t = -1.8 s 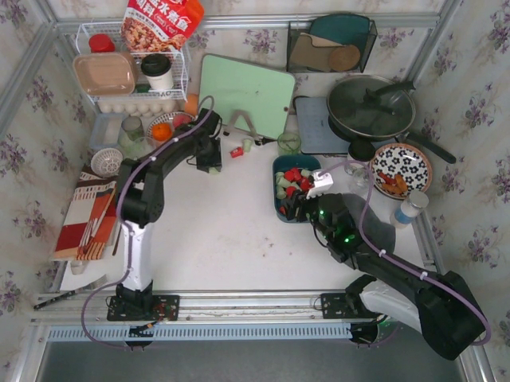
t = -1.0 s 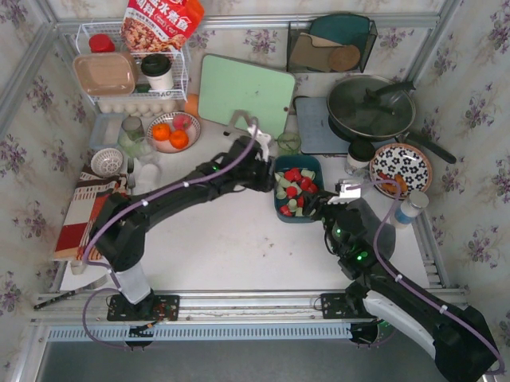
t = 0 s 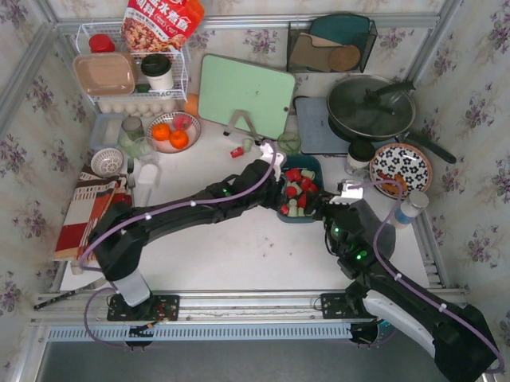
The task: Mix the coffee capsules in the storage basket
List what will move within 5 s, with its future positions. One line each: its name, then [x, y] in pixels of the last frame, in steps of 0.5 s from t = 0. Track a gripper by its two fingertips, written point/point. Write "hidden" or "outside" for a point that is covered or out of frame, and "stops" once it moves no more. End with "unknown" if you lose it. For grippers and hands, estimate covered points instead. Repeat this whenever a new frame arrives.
red coffee capsule: [237, 152] [237, 152] [237, 152] [237, 152] [236, 153] [234, 155] [232, 156] [227, 158] stops
robot's left gripper: [272, 191]/[285, 197] [224, 191]/[240, 197] [188, 200]/[209, 204] [172, 204]/[196, 206] [176, 206]/[200, 208] [176, 206]/[200, 208] [175, 206]/[199, 207] [176, 207]/[201, 208] [183, 206]/[208, 208] [195, 206]/[219, 209] [204, 203]/[228, 206]
robot's right gripper: [308, 190]/[326, 191] [287, 193]/[304, 190] [260, 163]/[276, 162] [239, 143]/[252, 144] [246, 143]/[258, 146] [240, 144]/[251, 146] [239, 147]/[245, 148] [234, 170]/[240, 169] [251, 176]/[257, 174] [289, 186]/[296, 185] [309, 194]/[317, 195]

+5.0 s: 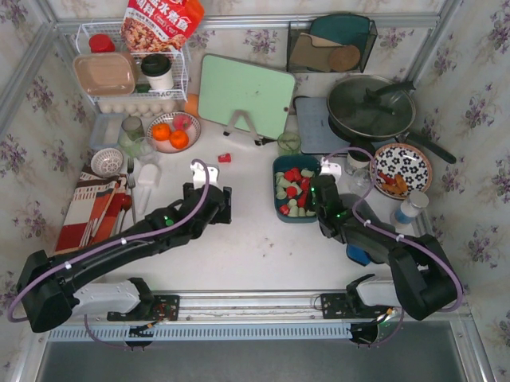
robot's left gripper: [205, 203]/[228, 206] [204, 198]/[231, 200] [203, 192]/[230, 192] [213, 169]/[238, 170] [213, 164]/[235, 165] [213, 166]/[234, 166] [215, 165]/[235, 165] [214, 162]/[231, 162] [216, 158]/[231, 158] stops
robot's right gripper: [309, 194]/[317, 195] [299, 195]/[316, 197] [307, 187]/[332, 192] [318, 185]/[343, 196] [315, 187]/[340, 196] [312, 189]/[337, 196] stops

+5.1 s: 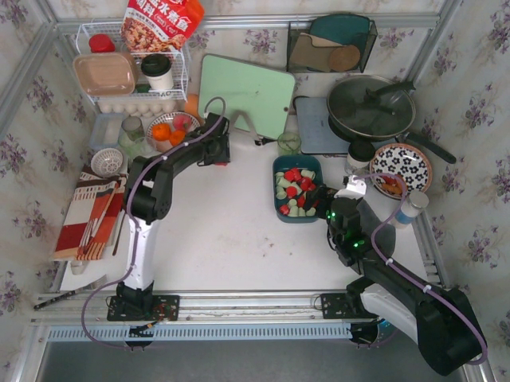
red coffee capsule: [221, 162] hidden hidden hidden [299, 179] stops
robot's left gripper: [217, 162]/[227, 161] [241, 157]/[252, 158] [290, 161]/[300, 167] [285, 160]/[301, 168] [244, 160]/[263, 168] [174, 186]/[197, 189] [121, 223]/[150, 210] [128, 220]/[157, 208] [133, 219]/[163, 210] stops
robot's right gripper: [309, 191]/[334, 197] [309, 189]/[334, 196] [311, 187]/[336, 194] [312, 186]/[336, 194] [312, 188]/[336, 195] [320, 187]/[344, 196] [333, 191]/[360, 200] [330, 197]/[359, 200] [330, 194]/[358, 195] [336, 195]/[363, 198] [336, 184]/[365, 186]

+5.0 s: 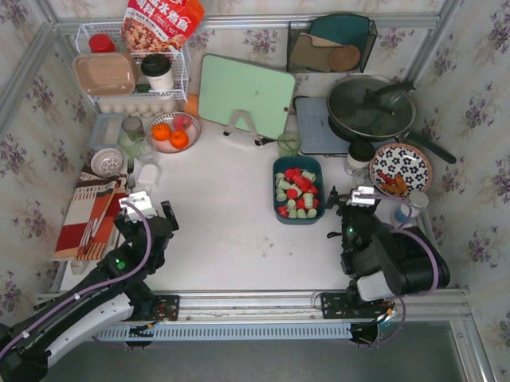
robot's left gripper: [136, 218]/[166, 209] [136, 217]/[166, 209] [136, 217]/[166, 209] [136, 217]/[166, 209] [130, 204]/[160, 199] [132, 198]/[160, 196] [136, 185]/[163, 183] [142, 189]/[168, 188] stops
robot's right gripper: [336, 186]/[364, 189] [340, 185]/[368, 189] [333, 176]/[360, 178] [328, 178]/[354, 177] stops

